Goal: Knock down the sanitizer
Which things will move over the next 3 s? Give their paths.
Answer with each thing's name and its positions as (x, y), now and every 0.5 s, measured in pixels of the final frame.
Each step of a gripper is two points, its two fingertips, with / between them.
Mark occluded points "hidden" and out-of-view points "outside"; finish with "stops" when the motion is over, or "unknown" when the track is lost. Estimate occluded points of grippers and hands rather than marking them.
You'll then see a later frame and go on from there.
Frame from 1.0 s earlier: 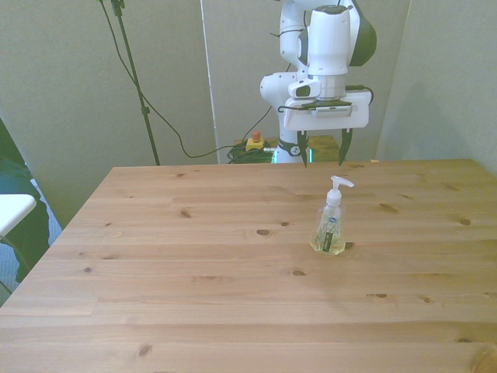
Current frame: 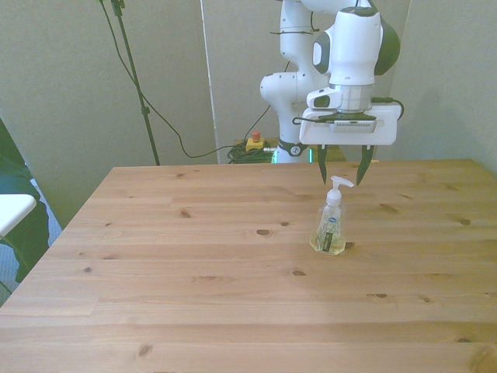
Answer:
clear sanitizer pump bottle: (330, 224) (330, 224) (330, 224) (324, 258) (321, 286) stops
robot gripper: (325, 184)/(357, 186) (332, 192)/(350, 194) (337, 202)/(342, 203) (328, 220)/(331, 220) (318, 237)/(321, 237) (321, 243)/(324, 243) (328, 216)/(335, 217)

